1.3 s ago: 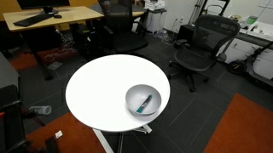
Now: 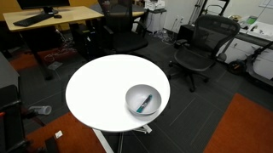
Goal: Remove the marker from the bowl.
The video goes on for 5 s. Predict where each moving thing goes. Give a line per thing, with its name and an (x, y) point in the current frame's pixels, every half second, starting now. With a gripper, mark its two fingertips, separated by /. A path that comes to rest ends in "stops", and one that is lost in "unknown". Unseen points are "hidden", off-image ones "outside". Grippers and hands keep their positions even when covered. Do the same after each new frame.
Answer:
gripper: outside (84, 52)/(66, 41) (126, 69)/(107, 57) (136, 80)/(119, 68) (141, 88)/(125, 77) (147, 94)/(132, 83) (152, 96)/(137, 86) (152, 102)/(138, 92) (153, 105)/(140, 95) (153, 106)/(141, 97) (150, 104)/(145, 101)

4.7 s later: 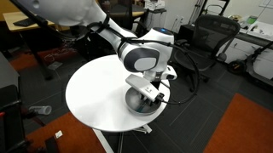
teal-capped marker: (144, 104) (144, 104) (145, 103) (139, 90) (132, 77) (121, 70) (115, 71) (115, 77) (116, 82) (113, 80) (113, 80)
gripper: (151, 105)/(143, 99) (149, 104)/(146, 102) (152, 101)/(149, 99) (152, 89)/(149, 87) (140, 73)/(137, 72) (128, 66)/(126, 65) (122, 68)/(120, 67) (121, 74)/(119, 73) (125, 75)/(118, 72) (130, 68)/(117, 64) (129, 56)/(116, 52)

